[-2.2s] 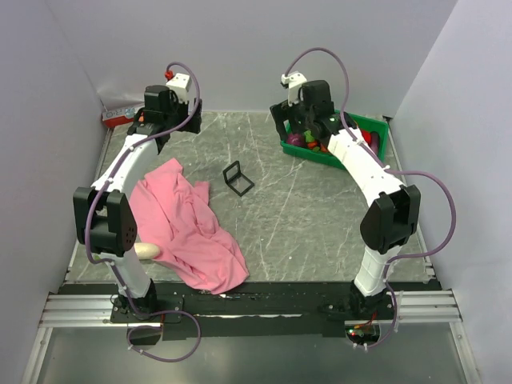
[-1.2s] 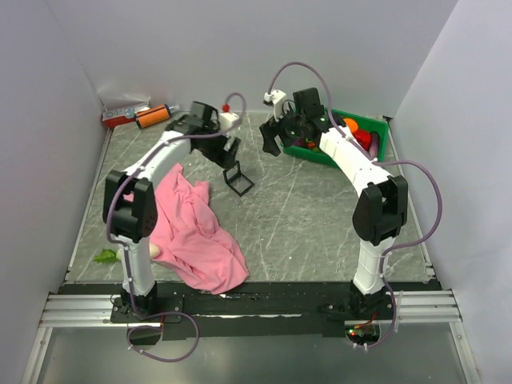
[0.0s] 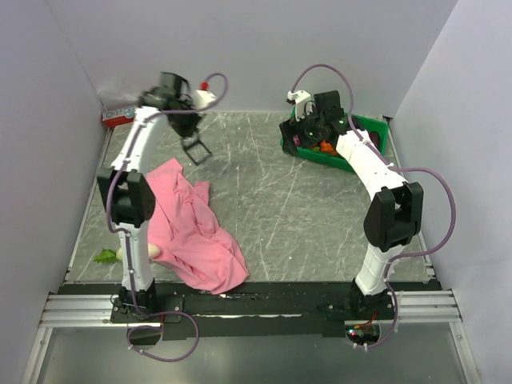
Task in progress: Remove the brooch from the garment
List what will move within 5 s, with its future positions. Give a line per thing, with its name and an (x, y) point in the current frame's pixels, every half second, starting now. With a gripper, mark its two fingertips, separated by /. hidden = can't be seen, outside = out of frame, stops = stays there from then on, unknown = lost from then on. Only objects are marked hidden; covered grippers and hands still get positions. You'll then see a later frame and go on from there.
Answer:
black hinged display box: (196, 149) (102, 159) (100, 165) (110, 169) (113, 168) (113, 167) hidden hidden hidden (113, 167) (113, 167)
pink T-shirt: (186, 228) (186, 228) (186, 228) (186, 228) (186, 228) (186, 228) (186, 228) (186, 227) (209, 205) (219, 194) (219, 194)
small silver brooch: hidden hidden hidden hidden hidden hidden hidden (208, 290) (252, 251) (273, 233) (273, 233)
robot's left gripper: (192, 135)/(194, 136) (91, 144)/(92, 146) (105, 153)/(106, 155) (112, 158)/(113, 160) (112, 145)/(114, 158) (150, 144)/(159, 162) (154, 169)/(171, 172) (147, 164)/(165, 167) (173, 170)/(188, 180) (164, 180)/(177, 192) (155, 239)/(164, 248)
robot's right gripper: (284, 148)/(302, 137) (279, 150)/(297, 139) (278, 157)/(295, 143) (285, 153)/(301, 136) (284, 159)/(300, 142) (257, 177)/(269, 160) (222, 237)/(229, 221) (226, 234)/(226, 234) (275, 178)/(276, 177) (277, 192)/(287, 180) (273, 196)/(281, 185)

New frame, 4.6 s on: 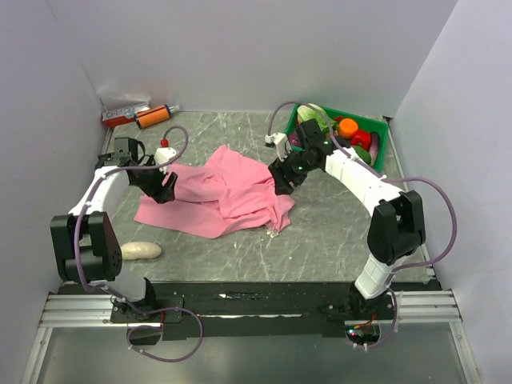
pink T-shirt: (219, 194) (219, 194) (220, 194) (219, 193) (220, 191) (223, 171) (216, 136) (217, 124) (231, 163) (224, 201) (224, 190)
small silver brooch: (273, 233) (273, 233) (273, 232) (273, 214) (273, 205) (273, 176) (285, 124) (315, 107) (318, 137) (277, 155) (262, 147)
robot's left gripper: (162, 187)/(174, 198) (150, 245)/(158, 255) (143, 187)/(158, 205) (138, 202)/(141, 225) (137, 214)/(137, 216) (136, 161)/(136, 161) (89, 62)/(89, 62) (59, 41)/(59, 41) (61, 56)/(61, 56) (128, 141)/(128, 141) (118, 135)/(140, 141)
robot's right gripper: (277, 193)/(286, 182) (270, 195)/(278, 184) (269, 188)/(269, 188) (268, 164)/(268, 164) (269, 166)/(269, 166) (287, 139)/(287, 139) (307, 65)/(307, 65) (364, 31)/(364, 31) (365, 65)/(365, 65) (284, 118)/(284, 118) (267, 119)/(280, 111)

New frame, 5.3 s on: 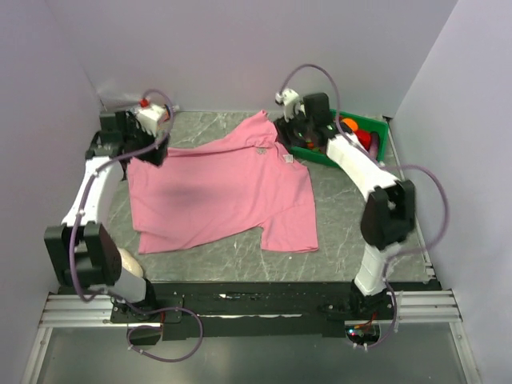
pink T-shirt: (223, 190) (223, 190) (223, 192) (223, 196) (226, 200) (233, 210) (234, 212) (234, 214) (229, 220) stops
small silver brooch: (261, 150) (261, 150) (262, 153) (263, 158) (267, 164) (279, 180) (282, 184) (282, 184) (273, 193) (269, 197) (269, 197)
robot's left gripper: (144, 144)/(165, 155) (158, 222)/(167, 228) (157, 231)/(166, 239) (156, 211)/(167, 222) (158, 207)/(170, 217) (161, 223)/(172, 233) (180, 185)/(191, 194) (191, 195)/(203, 199) (173, 217)/(187, 222) (180, 179)/(194, 185) (204, 167)/(218, 171)
robot's right gripper: (278, 141)/(288, 133) (300, 215)/(302, 212) (309, 250)/(309, 248) (300, 229)/(310, 208) (305, 220)/(307, 205) (319, 255)/(319, 255) (297, 189)/(300, 180) (291, 180)/(299, 172) (299, 195)/(299, 195) (301, 186)/(306, 182) (271, 180)/(278, 173)

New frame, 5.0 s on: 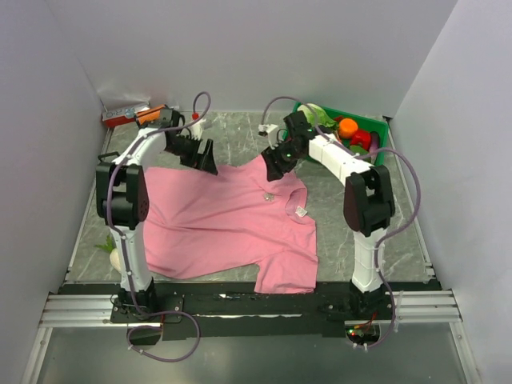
robot's left gripper: (203, 169)/(218, 173) (202, 151)/(225, 155) (229, 177)/(237, 177) (228, 184)/(235, 184) stops
robot's right gripper: (269, 180)/(276, 173) (267, 188)/(273, 181) (269, 189)/(274, 181) (269, 193)/(274, 185) stops

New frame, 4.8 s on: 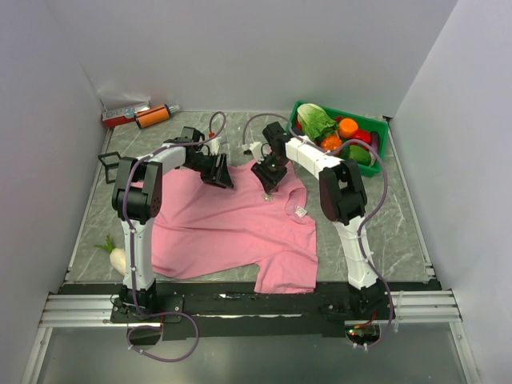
small silver brooch: (269, 197) (269, 197) (269, 197) (269, 197) (269, 197) (269, 197) (268, 196) (262, 186) (260, 190) (263, 193) hidden
robot's left gripper: (226, 187)/(233, 187) (226, 187)/(233, 187) (224, 186)/(232, 186) (221, 179)/(229, 182) (215, 187)/(222, 189) (211, 187)/(218, 188) (210, 189)/(218, 190) (210, 187)/(218, 189) (232, 189)/(236, 194) (246, 185)/(246, 198) (255, 182)/(254, 191)
robot's right gripper: (267, 193)/(272, 187) (267, 194)/(271, 188) (268, 183)/(274, 175) (276, 193)/(278, 190) (272, 195)/(274, 192) (267, 198)/(270, 195) (269, 196)/(270, 196) (265, 186)/(265, 186) (258, 195)/(258, 195) (263, 193)/(263, 193) (263, 196)/(263, 196)

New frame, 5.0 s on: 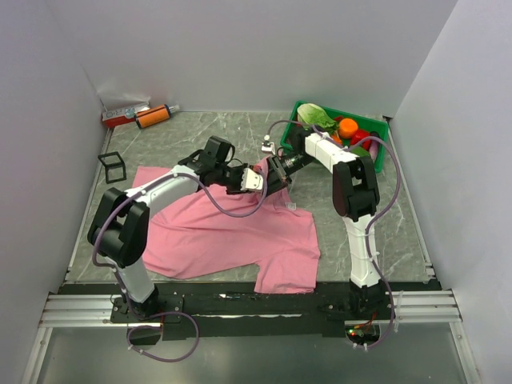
small silver brooch: hidden hidden hidden (252, 200) (240, 202) (223, 195) (209, 186) (209, 183) (204, 201) (216, 197) (233, 182)
robot's left gripper: (256, 183)/(254, 192) (259, 194)/(258, 197) (259, 195)/(259, 195) (249, 197)/(249, 197) (238, 200)/(238, 200) (218, 192)/(218, 192) (209, 184)/(209, 184) (206, 181)/(206, 181) (215, 191)/(215, 191) (231, 199)/(231, 199) (235, 179)/(235, 179)
robot's right gripper: (263, 196)/(263, 196) (263, 196)/(263, 196) (271, 198)/(274, 199) (280, 206)/(285, 206) (291, 214)/(297, 213) (301, 193)/(309, 191) (282, 178)/(287, 172) (283, 155)/(288, 148) (269, 148)/(279, 139) (267, 183)/(277, 177) (259, 171)/(266, 169)

